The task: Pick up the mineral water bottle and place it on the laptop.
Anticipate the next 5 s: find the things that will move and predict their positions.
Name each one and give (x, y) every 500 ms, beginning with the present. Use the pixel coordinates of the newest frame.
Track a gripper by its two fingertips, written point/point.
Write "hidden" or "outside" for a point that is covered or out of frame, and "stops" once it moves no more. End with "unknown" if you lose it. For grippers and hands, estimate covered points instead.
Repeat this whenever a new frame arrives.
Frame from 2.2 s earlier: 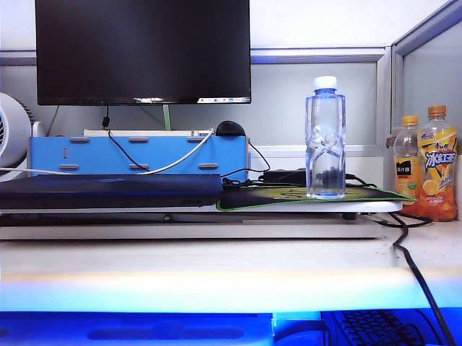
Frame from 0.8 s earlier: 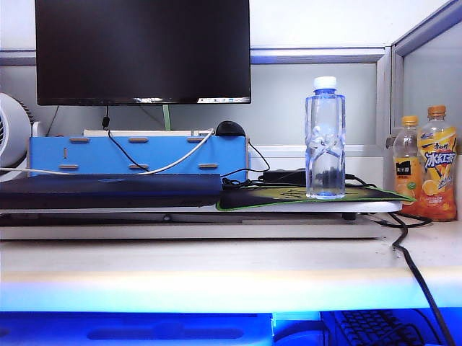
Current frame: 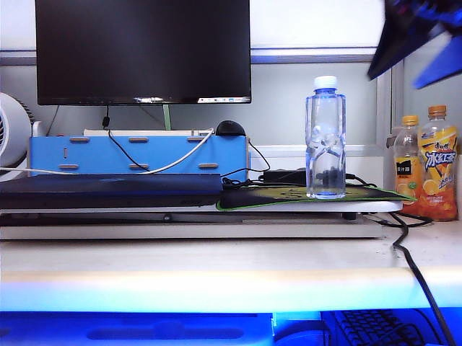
clear mineral water bottle: (326, 139) (317, 139) (305, 139) (277, 160) (257, 208) (258, 216) (255, 219) (248, 219) (240, 202) (225, 140) (193, 70)
robot's right gripper: (367, 74)/(413, 83) (320, 116)/(360, 122) (297, 126)/(334, 130) (289, 123)/(327, 125) (253, 142)/(289, 153) (226, 142)/(264, 175) (232, 186)/(275, 215) (198, 215)/(248, 240) (209, 218)/(237, 229) (204, 136)/(223, 146) (179, 70)/(196, 73)

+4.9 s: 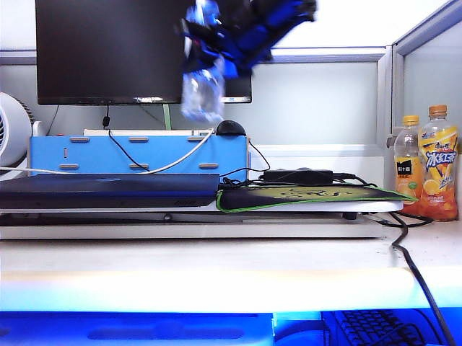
clear mineral water bottle: (203, 63) (161, 90) (156, 118) (153, 123) stops
robot's right gripper: (187, 79)/(203, 83) (144, 104)/(161, 107) (138, 138)/(156, 139) (123, 115)/(165, 117) (137, 7)/(180, 15) outside outside outside outside outside outside

